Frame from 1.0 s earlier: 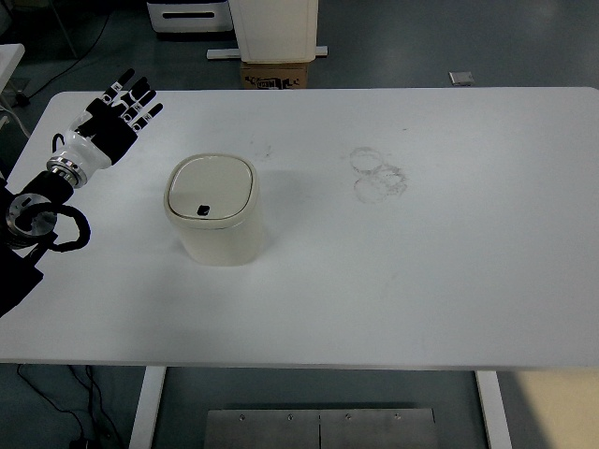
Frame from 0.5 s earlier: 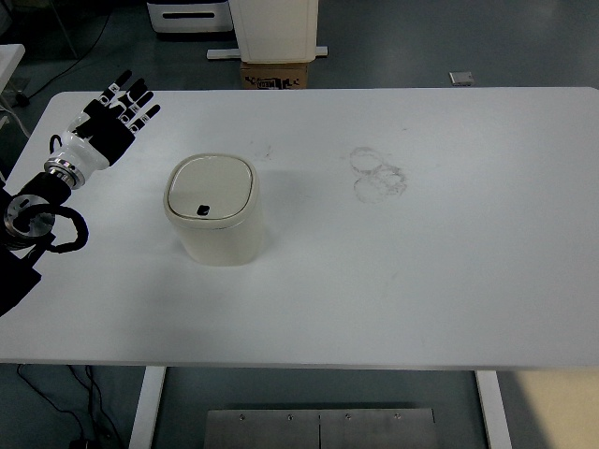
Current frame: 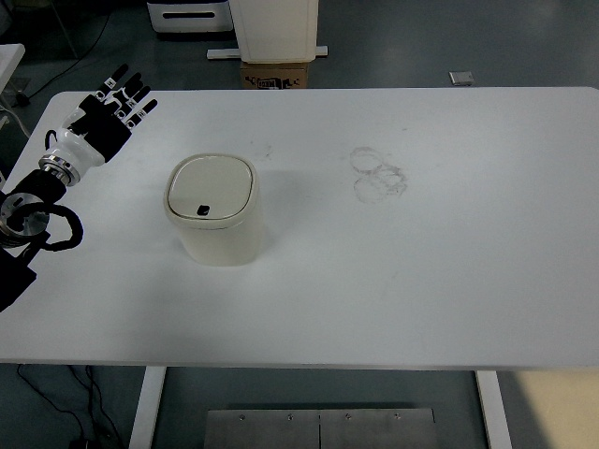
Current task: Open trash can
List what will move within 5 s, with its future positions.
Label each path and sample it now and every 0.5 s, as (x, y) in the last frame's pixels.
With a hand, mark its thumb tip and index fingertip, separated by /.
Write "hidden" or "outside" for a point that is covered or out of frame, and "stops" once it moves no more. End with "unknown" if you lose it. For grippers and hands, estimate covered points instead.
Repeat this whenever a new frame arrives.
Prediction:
cream trash can lid: (211, 187) (211, 187) (211, 187) (211, 187) (211, 187) (211, 187) (211, 187) (211, 187) (205, 151) (207, 134) (207, 134)
black and white robot hand: (139, 75)/(126, 65) (142, 67)/(127, 50) (156, 76)/(144, 32) (165, 107)/(170, 41) (166, 169)/(208, 90) (151, 205)/(210, 126) (174, 254)/(237, 186) (174, 268)/(235, 203) (183, 186)/(237, 117) (217, 58)/(229, 7) outside

